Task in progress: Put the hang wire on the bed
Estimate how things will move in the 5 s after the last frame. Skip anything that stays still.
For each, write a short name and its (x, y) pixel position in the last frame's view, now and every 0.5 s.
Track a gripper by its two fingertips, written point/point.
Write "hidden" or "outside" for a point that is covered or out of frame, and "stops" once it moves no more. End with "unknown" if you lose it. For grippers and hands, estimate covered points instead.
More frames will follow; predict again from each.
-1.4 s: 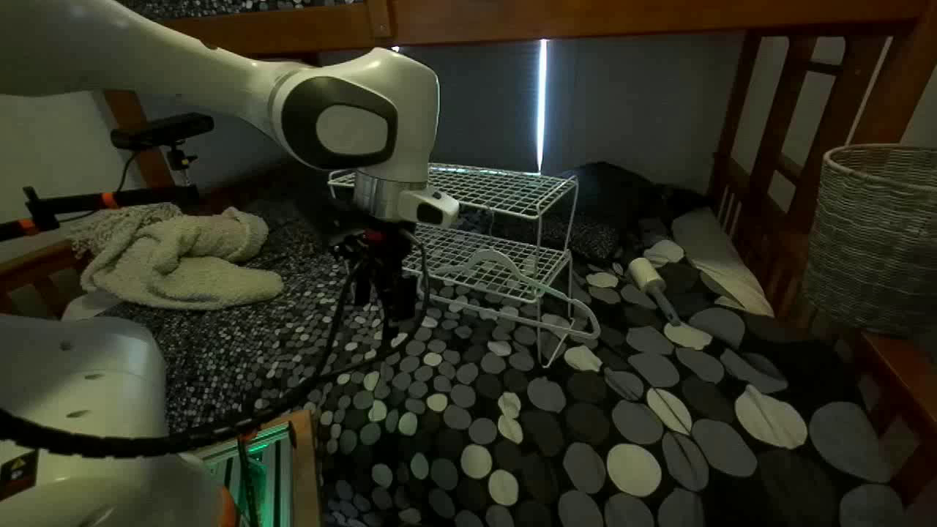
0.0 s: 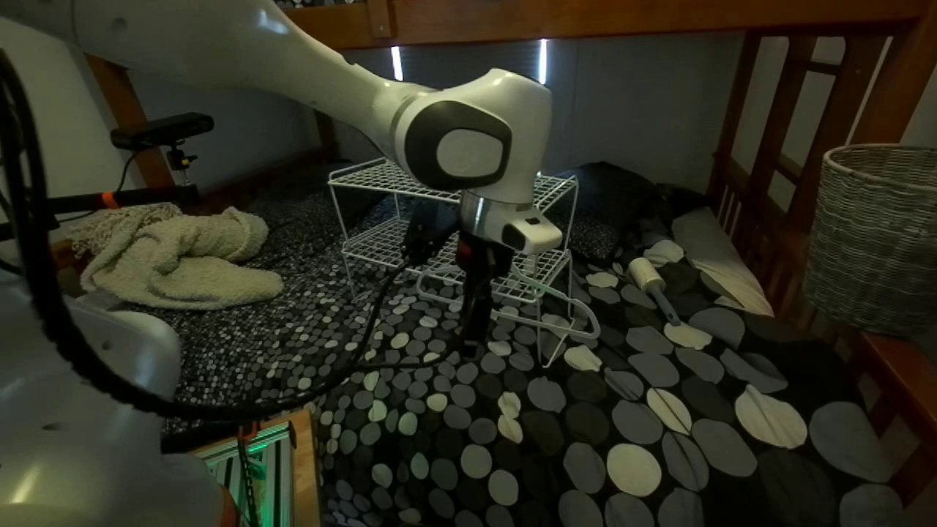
gripper: (468, 356)/(467, 321) (506, 340)/(517, 310) (510, 339)/(522, 310) (532, 328)/(548, 299) (546, 324)/(563, 298) (554, 307)/(570, 283) (557, 312)/(569, 295) (564, 306)/(567, 303) (568, 299)/(568, 298) (567, 296)/(568, 295) (554, 306)/(555, 306)

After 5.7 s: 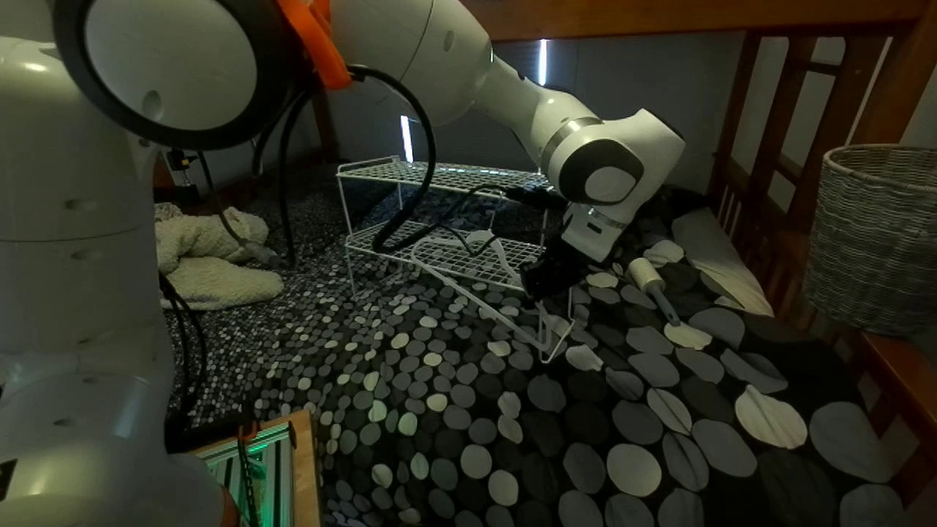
white clothes hanger: (489, 287) (485, 296) (490, 302) (493, 295) (490, 294) (480, 304) (469, 322) (468, 345) (467, 365) stops
gripper: (526, 308)/(528, 308) (524, 322)/(526, 322) (526, 326)/(528, 326) (542, 318)/(544, 318) (539, 316)/(541, 315) (525, 326)/(526, 326) (509, 355)/(510, 355) (504, 384)/(506, 384) (501, 387)/(503, 388) (501, 386)/(503, 386) (496, 382)/(498, 382)

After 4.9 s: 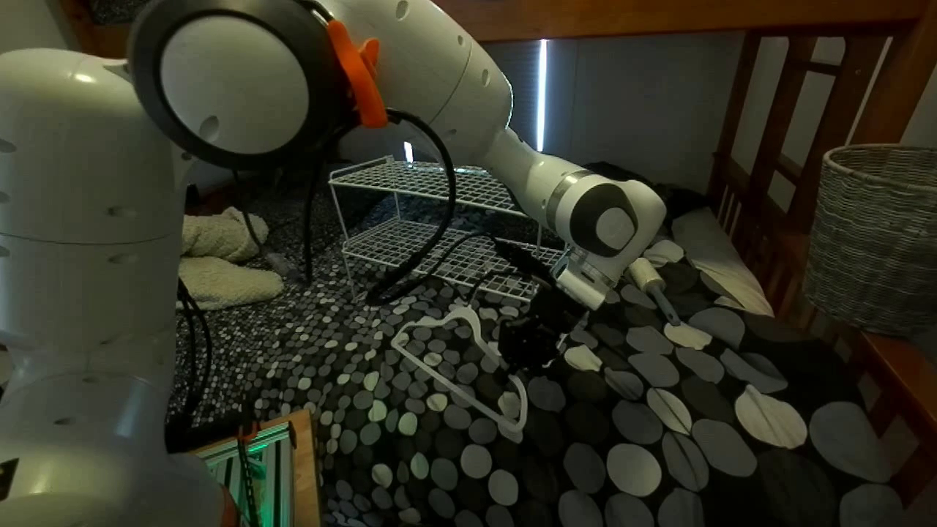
white clothes hanger: (463, 360) (462, 356) (460, 355) (457, 357) (454, 359) (454, 359) (453, 359) (442, 359) (446, 364) (454, 370) (454, 370)
gripper: (498, 383)/(499, 383) (495, 380)/(496, 380) (496, 378)/(497, 379) (493, 379)/(494, 380) (490, 380)/(491, 381) (486, 379)/(489, 381) (485, 379)/(488, 382) (487, 376)/(488, 377) (492, 366)/(509, 377) (520, 341)/(553, 345) (529, 332)/(558, 319)

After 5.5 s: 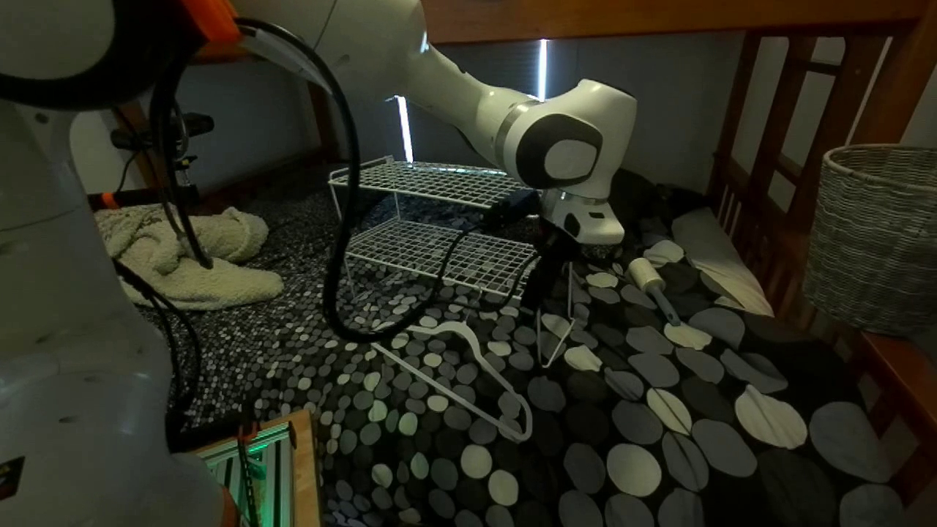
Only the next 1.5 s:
gripper: (528, 324)/(543, 299) (524, 304)/(521, 275) (510, 284)/(495, 259) (511, 263)/(492, 241)

